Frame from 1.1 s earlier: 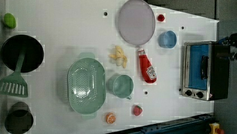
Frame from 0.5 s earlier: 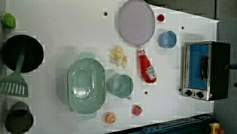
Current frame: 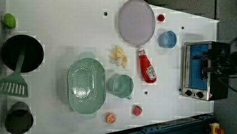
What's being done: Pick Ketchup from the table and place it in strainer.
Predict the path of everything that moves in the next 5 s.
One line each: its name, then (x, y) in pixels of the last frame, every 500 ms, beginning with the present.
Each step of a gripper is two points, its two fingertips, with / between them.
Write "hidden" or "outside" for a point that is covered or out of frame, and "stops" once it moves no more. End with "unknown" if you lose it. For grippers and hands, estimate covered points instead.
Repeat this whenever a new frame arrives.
red ketchup bottle: (147, 67) (147, 67) (147, 67) (147, 67) (147, 66) (149, 66) (158, 66) (183, 65) (170, 65) (128, 79) (103, 85)
black robot gripper: (193, 57)/(203, 70) (169, 68)/(181, 71) (158, 72)/(169, 72) (149, 74)/(159, 74) (143, 75)/(153, 75) (142, 75)/(151, 75) (151, 76)/(161, 76) (174, 76)/(183, 77) (159, 77)/(169, 79) (118, 91)/(128, 92) (93, 97)/(103, 98)

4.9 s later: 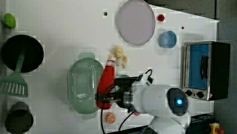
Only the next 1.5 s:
red ketchup bottle: (106, 84) (93, 85) (85, 86) (85, 86)
black robot gripper: (96, 97)/(105, 98) (86, 97)/(98, 97) (91, 90)/(105, 90) (119, 72)/(135, 75)

